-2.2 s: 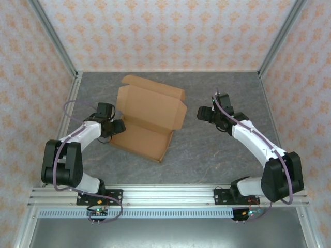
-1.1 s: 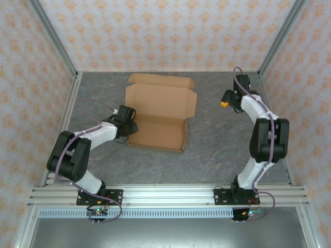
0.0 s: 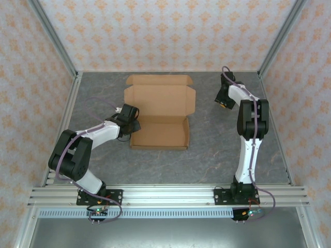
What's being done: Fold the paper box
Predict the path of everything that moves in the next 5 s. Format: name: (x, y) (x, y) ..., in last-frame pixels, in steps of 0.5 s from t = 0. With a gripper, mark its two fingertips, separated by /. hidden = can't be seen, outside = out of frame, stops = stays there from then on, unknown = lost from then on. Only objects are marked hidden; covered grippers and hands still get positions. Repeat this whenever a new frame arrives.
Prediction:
small orange block: (224, 104) (224, 104) (226, 106) hidden hidden (164, 131) (164, 131) (164, 131) (164, 131) (164, 130) (165, 127)
robot's left gripper: (131, 127)/(135, 125) (130, 125)/(134, 124) (125, 121)/(131, 119) (115, 118)/(123, 115) (109, 121)/(118, 117) (108, 122)/(118, 117) (111, 100)/(126, 98) (118, 93)/(132, 94) (126, 92)/(133, 93) (129, 94)/(132, 94) (128, 93)/(129, 93)
robot's right gripper: (220, 101)/(228, 105) (221, 102)/(227, 105) (225, 104)/(229, 107) (183, 108)/(189, 108) (163, 123)/(169, 122) (160, 129)/(170, 127) (195, 94)/(209, 93) (189, 101)/(201, 98) (188, 98)/(193, 97) (189, 96)/(191, 96) (189, 93)/(189, 93)

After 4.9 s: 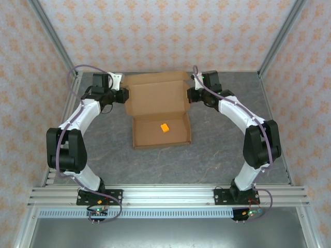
brown cardboard box: (159, 110) (160, 107) (161, 105) (165, 108) (167, 111) (168, 114) (170, 118) (170, 118) (169, 117) stops
small orange block: (164, 128) (165, 124) (166, 121) (170, 122) (172, 124) (172, 125) (173, 127) (173, 126) (172, 123) (170, 120) (170, 120)
robot's left gripper: (127, 93)/(128, 93) (131, 92)/(131, 92) (129, 88)/(129, 88) (132, 95)/(132, 95) (134, 101)/(134, 101) (136, 106)/(136, 106) (138, 110)/(138, 110) (140, 111)/(140, 111) (135, 100)/(136, 100) (136, 105)/(136, 105) (137, 110)/(137, 110)
robot's right gripper: (189, 93)/(189, 93) (191, 93)/(191, 93) (191, 88)/(191, 88) (191, 91)/(191, 91) (193, 94)/(193, 94) (195, 98)/(195, 98) (196, 101)/(196, 101) (196, 100)/(196, 100) (192, 92)/(192, 92) (192, 97)/(192, 97) (194, 102)/(194, 102)

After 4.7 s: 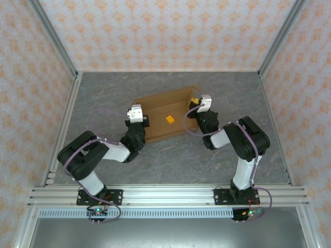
brown cardboard box: (167, 115) (168, 117) (168, 119) (169, 121) (167, 120) (166, 118) (166, 119) (166, 119) (165, 121) stops
robot's left gripper: (137, 107)/(137, 107) (138, 111)/(138, 111) (137, 114)/(138, 114) (137, 115)/(137, 115) (135, 115)/(136, 115) (135, 115)/(135, 115) (135, 115)/(136, 115) (136, 115)/(136, 115) (137, 116)/(137, 116) (136, 121)/(137, 120) (132, 125)/(137, 125)
robot's right gripper: (193, 99)/(193, 99) (193, 103)/(193, 103) (194, 106)/(195, 106) (194, 108)/(195, 108) (195, 114)/(198, 114) (201, 102)/(208, 103) (196, 75)/(209, 77) (183, 88)/(196, 90) (185, 97)/(197, 99) (186, 101)/(197, 104) (187, 105)/(197, 108)

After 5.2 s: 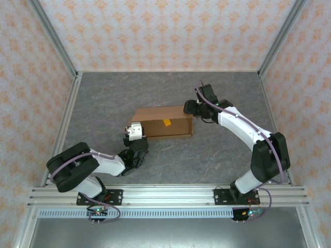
robot's left gripper: (131, 126)/(137, 126) (127, 128)/(137, 128) (121, 108)/(132, 106) (131, 124)/(138, 122) (132, 133)/(139, 132) (130, 130)/(139, 128) (134, 101)/(147, 100) (142, 103)/(154, 103) (143, 116)/(154, 115) stops
robot's right gripper: (187, 108)/(197, 111) (186, 108)/(196, 111) (186, 109)/(196, 111) (187, 116)/(196, 118) (187, 126)/(195, 128) (186, 123)/(196, 125) (179, 134)/(191, 135) (167, 141)/(176, 143) (176, 129)/(183, 133) (175, 126)/(180, 130) (176, 126)/(178, 128)

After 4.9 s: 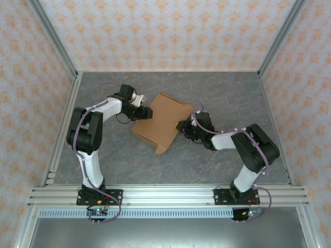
brown cardboard box: (161, 122) (161, 121) (161, 121) (163, 122) (164, 122) (165, 121) (167, 119) (169, 115) stops
robot's left gripper: (144, 119)/(152, 117) (144, 118)/(151, 117) (145, 118)/(150, 117) (146, 120)/(150, 118) (148, 120)/(151, 119) (150, 121)/(152, 120) (151, 122)/(154, 119) (151, 123)/(154, 120) (153, 123)/(157, 122) (154, 124)/(158, 122) (150, 121)/(157, 119)
robot's right gripper: (176, 126)/(178, 128) (175, 124)/(176, 125) (176, 123)/(177, 124) (178, 123)/(178, 124) (179, 122)/(179, 122) (180, 119)/(180, 119) (178, 114)/(178, 114) (176, 109)/(176, 109) (175, 109)/(175, 109) (174, 106)/(175, 107) (173, 103)/(173, 104)

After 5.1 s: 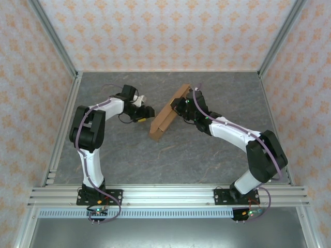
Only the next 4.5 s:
brown cardboard box: (170, 112) (170, 111) (170, 110) (170, 110) (169, 108) (169, 104) (174, 112) (174, 116) (175, 116) (177, 115)
robot's left gripper: (146, 119)/(154, 117) (136, 105)/(151, 108) (147, 117)/(163, 126) (153, 120)/(165, 128) (155, 120)/(163, 126) (147, 112)/(155, 118) (149, 116)/(153, 124) stops
robot's right gripper: (173, 103)/(173, 103) (172, 101)/(172, 101) (171, 101)/(172, 101) (171, 101)/(171, 101) (172, 99)/(175, 101) (188, 95)/(196, 98) (205, 95)/(215, 92) (206, 102)/(214, 97) (205, 102)/(208, 100) (205, 101)/(206, 101)

